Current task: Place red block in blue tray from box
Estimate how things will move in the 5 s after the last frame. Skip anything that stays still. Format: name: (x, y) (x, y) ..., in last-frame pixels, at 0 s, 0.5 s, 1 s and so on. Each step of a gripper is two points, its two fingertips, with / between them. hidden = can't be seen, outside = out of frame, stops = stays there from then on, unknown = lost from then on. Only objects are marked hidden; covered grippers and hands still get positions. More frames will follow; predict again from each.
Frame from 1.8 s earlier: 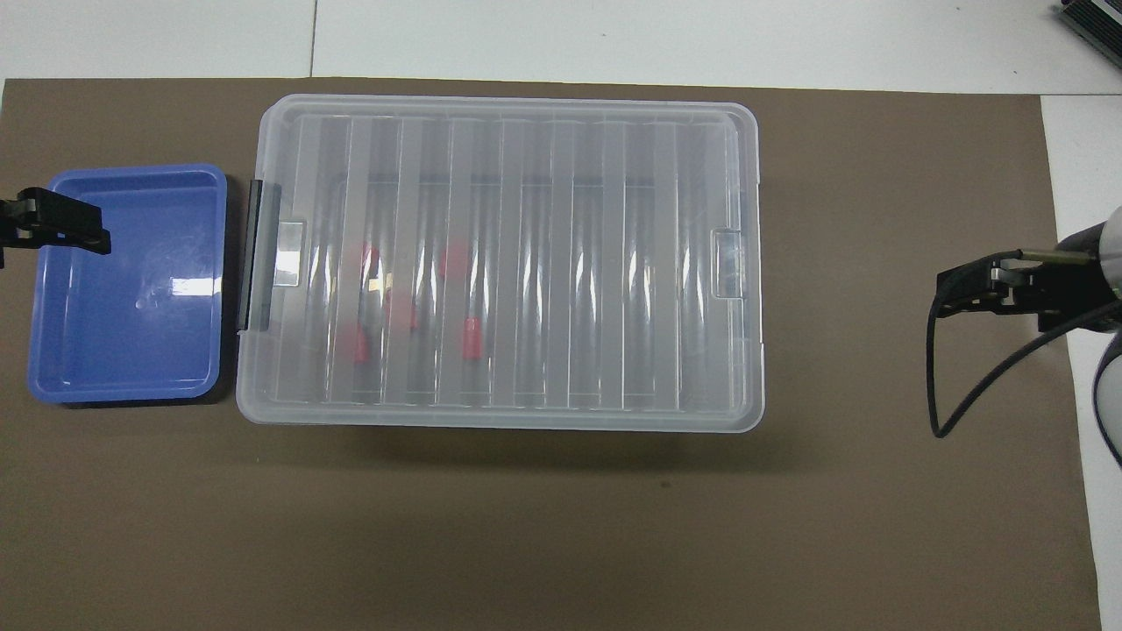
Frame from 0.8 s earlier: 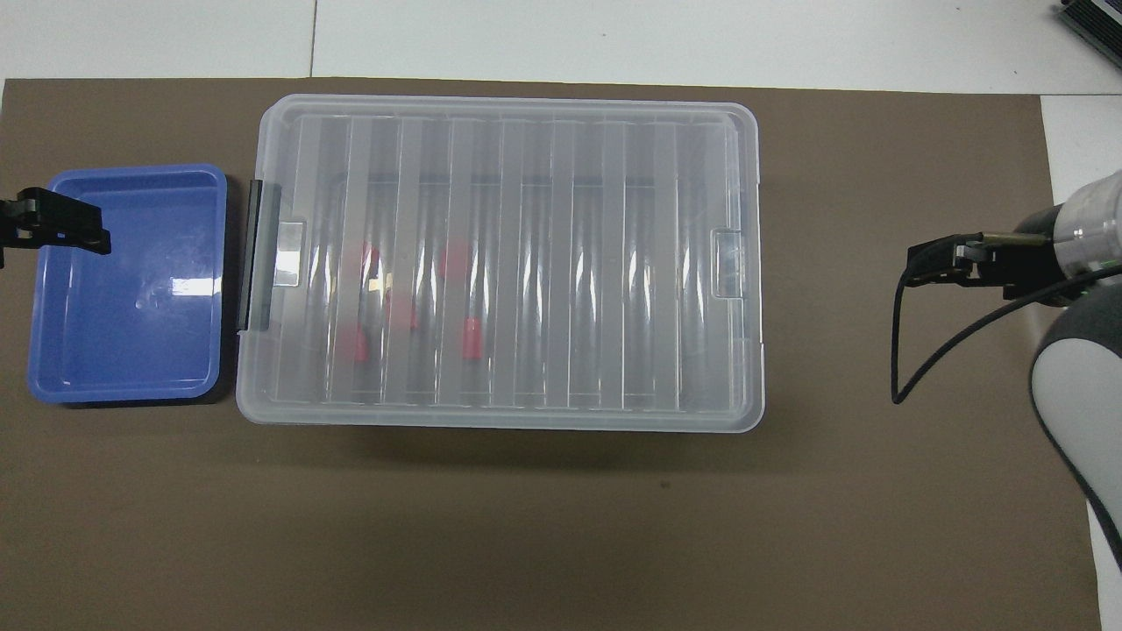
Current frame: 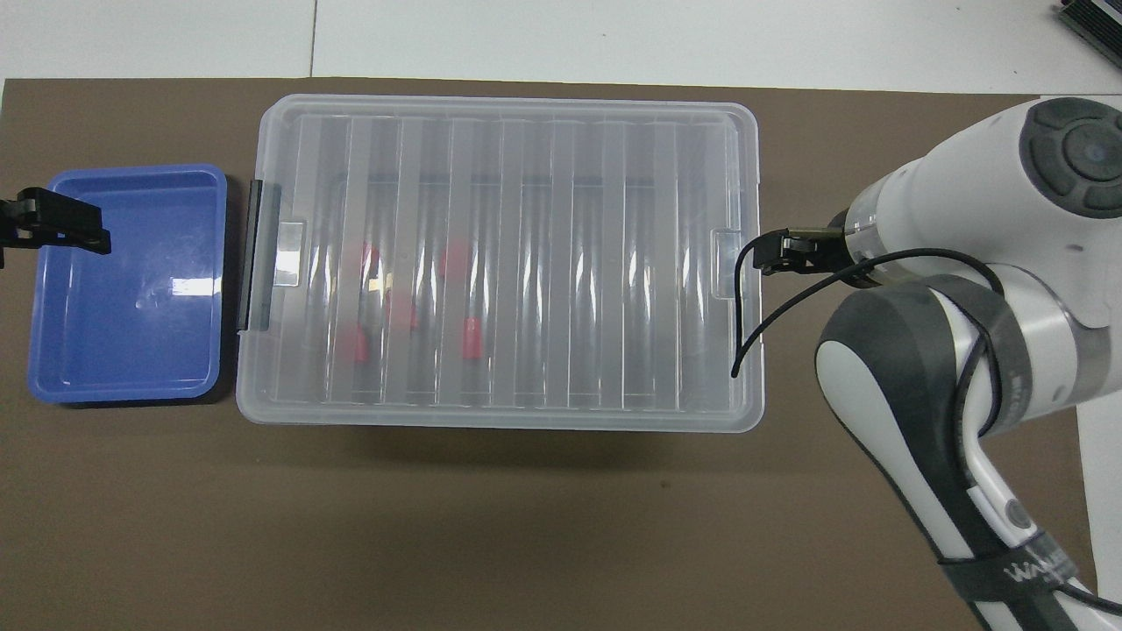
clear plastic lid: (505, 261) (505, 261) (519, 261) (570, 260) (628, 260) (683, 262) (703, 264) stops
robot's left gripper: (96, 241)/outside (96, 241)/outside (96, 241)/outside (96, 241)/outside (114, 210)/(24, 251) (254, 212)/(176, 254) (375, 234)/(304, 264) (390, 285)/(324, 310) (432, 300)/(372, 319) (431, 306)/(370, 319) (426, 307)/(367, 319)
robot's right gripper: (849, 273)/(770, 265) (817, 292)/(743, 288) (825, 295)/(753, 301) (881, 279)/(810, 293) (933, 270)/(865, 293) (980, 267)/(917, 299) (997, 267)/(936, 302) (1003, 271)/(938, 302) (985, 291)/(904, 303) (984, 280)/(896, 269) (1045, 282)/(945, 265)

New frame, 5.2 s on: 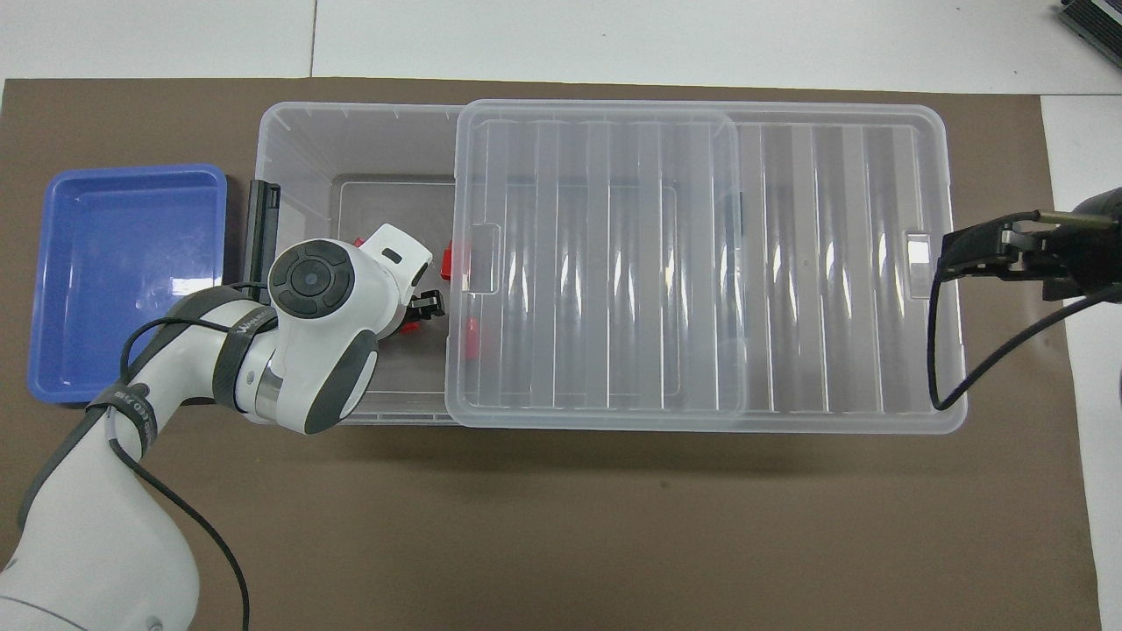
clear plastic lid: (705, 265) (705, 265) (705, 265) (705, 265) (705, 265) (705, 265) (705, 265) (705, 265) (705, 265) (684, 263) (643, 263)
red block: (405, 314) (405, 314) (362, 300) (242, 280) (44, 272) (26, 270) (74, 272) (110, 276) (131, 280) (153, 294) (156, 296)
robot's left gripper: (425, 308)/(371, 318) (411, 313)/(389, 317) (376, 299)/(350, 304) (275, 278)/(243, 284) (54, 273)/(18, 275) (35, 271)/(3, 273) (95, 280)/(66, 280) (126, 282)/(101, 283) (142, 284)/(118, 285) (160, 296)/(137, 297) (165, 298)/(142, 299)
robot's right gripper: (1045, 288)/(945, 270) (1046, 310)/(945, 293) (1050, 310)/(949, 293) (1050, 310)/(949, 293) (1049, 310)/(947, 294) (1069, 293)/(972, 273) (1078, 268)/(994, 248) (1022, 266)/(994, 259) (983, 258)/(982, 257) (942, 253)/(941, 253) (896, 253)/(895, 253)

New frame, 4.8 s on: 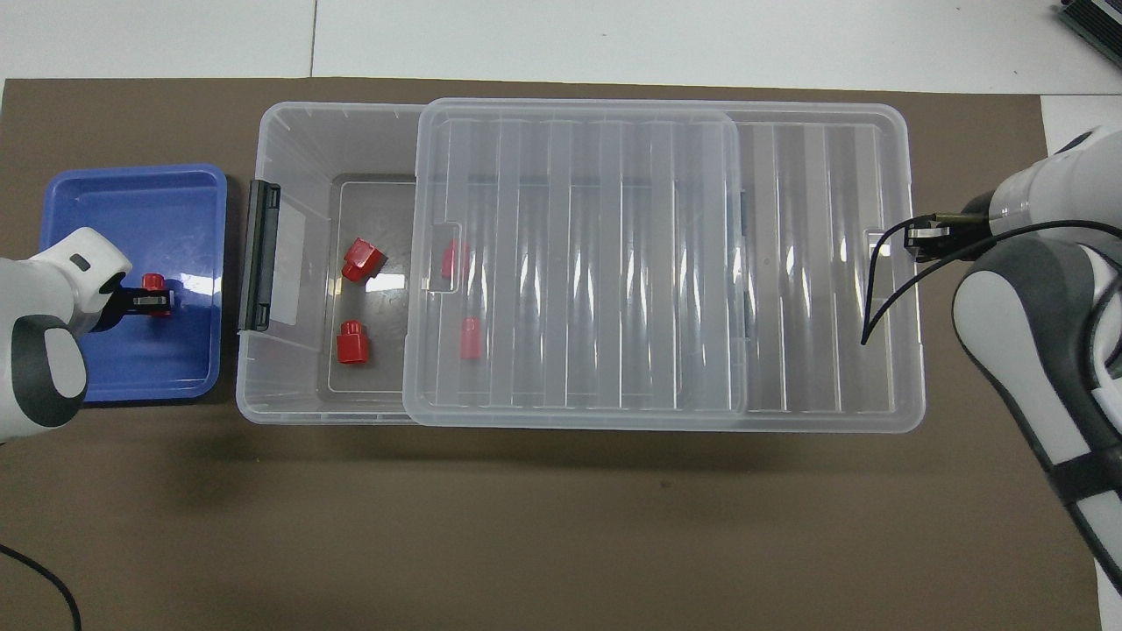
clear plastic lid: (663, 263) (617, 263) (566, 261) (526, 261) (517, 261) stops
robot's left gripper: (164, 299)/(141, 300) (177, 300)/(134, 302) (172, 299)/(129, 301) (84, 302)/(31, 304) (50, 301)/outside (147, 298)/(60, 293) (150, 290)/(59, 290) (188, 288)/(103, 279) (184, 284)/(96, 274) (183, 293)/(95, 283) (148, 293)/(59, 287)
robot's right gripper: (917, 253)/(917, 253) (872, 255)/(872, 255) (823, 261)/(822, 261) (783, 269)/(783, 269) (773, 272)/(773, 272) (771, 273)/(770, 273) (786, 280)/(785, 280) (886, 290)/(884, 290) (973, 286)/(902, 277) (1041, 283)/(940, 272) (1034, 291)/(933, 281)

